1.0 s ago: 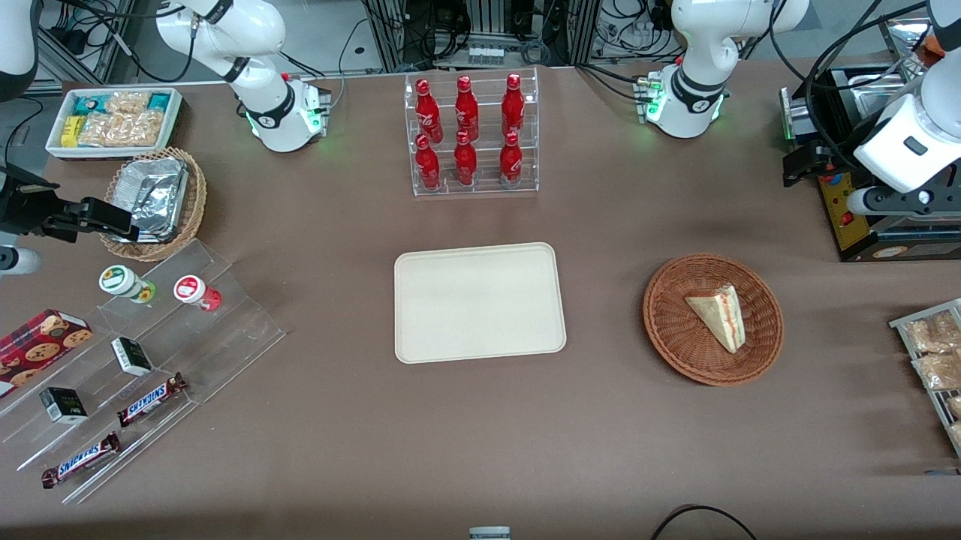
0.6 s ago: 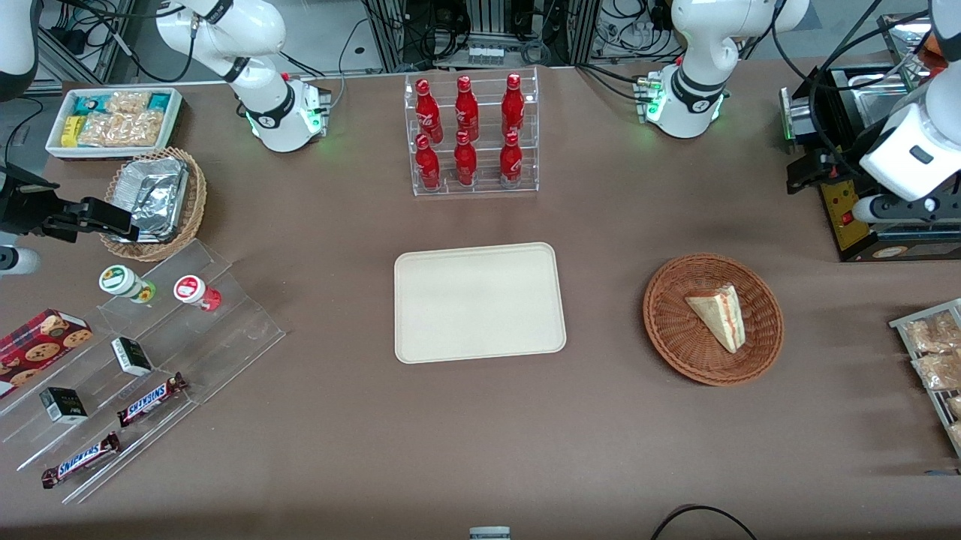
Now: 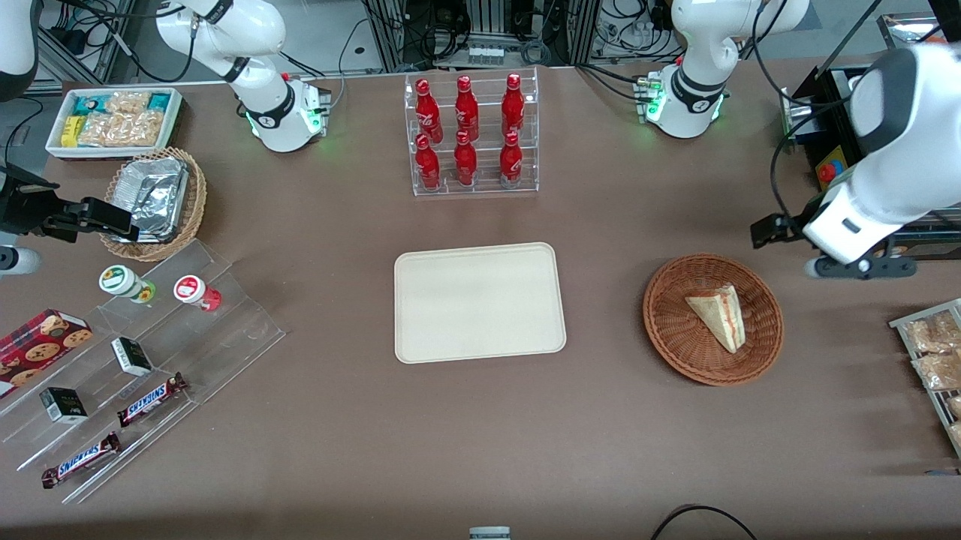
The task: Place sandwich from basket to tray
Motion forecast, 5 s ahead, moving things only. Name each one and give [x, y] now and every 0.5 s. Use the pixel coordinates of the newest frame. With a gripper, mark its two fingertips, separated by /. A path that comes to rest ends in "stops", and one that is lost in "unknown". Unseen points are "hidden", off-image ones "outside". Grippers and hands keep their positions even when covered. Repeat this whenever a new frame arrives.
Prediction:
triangular sandwich: [721, 316] [721, 316] [721, 316] [721, 316] [721, 316] [721, 316] [719, 311] [696, 310] [626, 309] [545, 308] [492, 306]
gripper: [756, 245]/[809, 244] [729, 274]/[777, 274] [718, 294]/[761, 287] [713, 305]/[748, 284] [708, 306]/[742, 285] [702, 315]/[735, 294] [709, 306]/[723, 298] [699, 295]/[705, 292] [620, 289]/[627, 288] [540, 290]/[547, 290] [487, 289]/[494, 289]

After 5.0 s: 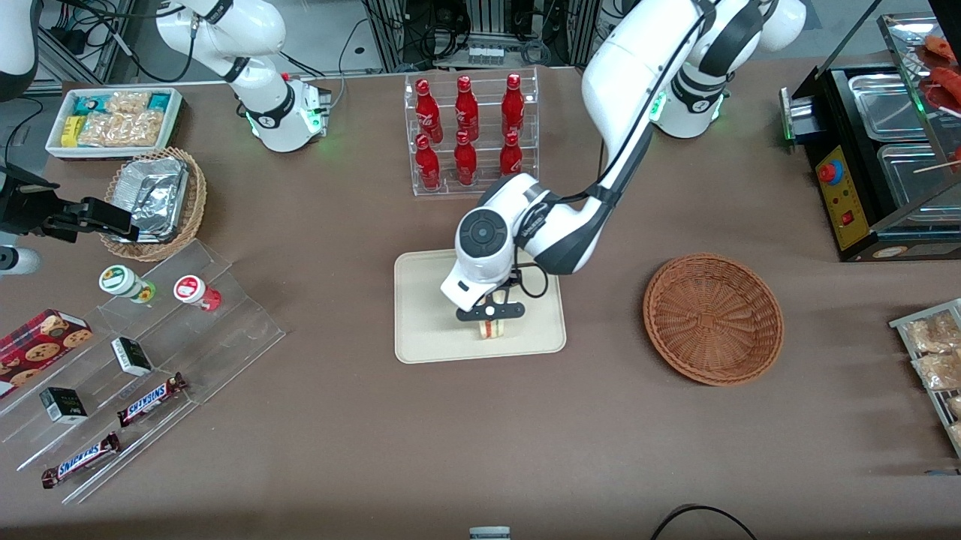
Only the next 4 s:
gripper: [487, 290]/[494, 289] [476, 292]/[482, 291] [472, 291]/[482, 290] [454, 294]/[491, 290] [459, 296]/[503, 291] [549, 312]/[598, 306] [645, 302]/[696, 303] [713, 270]/[767, 272] [748, 221]/[804, 222]

